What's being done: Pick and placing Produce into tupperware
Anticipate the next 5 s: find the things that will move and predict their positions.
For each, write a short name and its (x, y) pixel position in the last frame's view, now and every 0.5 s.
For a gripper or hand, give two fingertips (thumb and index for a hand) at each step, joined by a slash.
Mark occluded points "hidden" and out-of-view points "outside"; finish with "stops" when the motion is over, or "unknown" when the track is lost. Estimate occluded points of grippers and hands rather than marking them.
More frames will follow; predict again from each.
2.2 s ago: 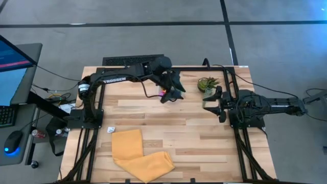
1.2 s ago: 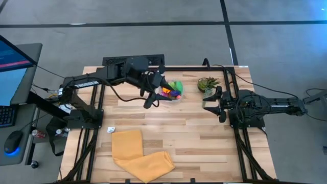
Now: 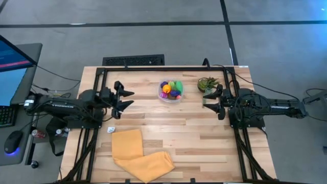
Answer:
robot's left gripper: (135, 93)/(134, 100) (129, 97)/(128, 104) (123, 96)/(122, 104) (117, 96)/(116, 103) (116, 96)/(115, 104) (124, 103)/(122, 110) (127, 109)/(125, 116) (128, 111)/(127, 118) (128, 110)/(127, 118) (128, 107)/(128, 114) (130, 107)/(129, 114)
robot's right gripper: (203, 105)/(203, 97) (203, 105)/(203, 97) (203, 105)/(203, 97) (203, 105)/(203, 98) (203, 105)/(203, 98) (203, 103)/(203, 95) (203, 99)/(204, 93) (203, 96)/(204, 90) stops

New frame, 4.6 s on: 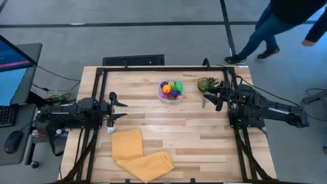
robot's right gripper: (203, 95)/(205, 89) (203, 95)/(205, 90) (203, 95)/(205, 90) (203, 96)/(205, 91) (203, 96)/(205, 91) (204, 98)/(204, 90) (208, 99)/(209, 90) (215, 100)/(215, 91) (215, 99)/(214, 90) (216, 98)/(215, 89) (207, 103)/(207, 95)

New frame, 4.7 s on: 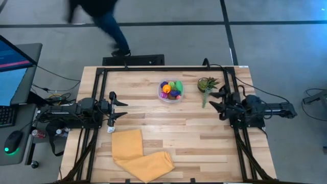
human hand: outside outside outside outside outside outside outside outside (0, 149)/(7, 145) (1, 145)/(12, 137) (1, 143)/(11, 134)
robot's right gripper: (210, 101)/(210, 93) (206, 105)/(206, 97) (206, 114)/(204, 106) stops

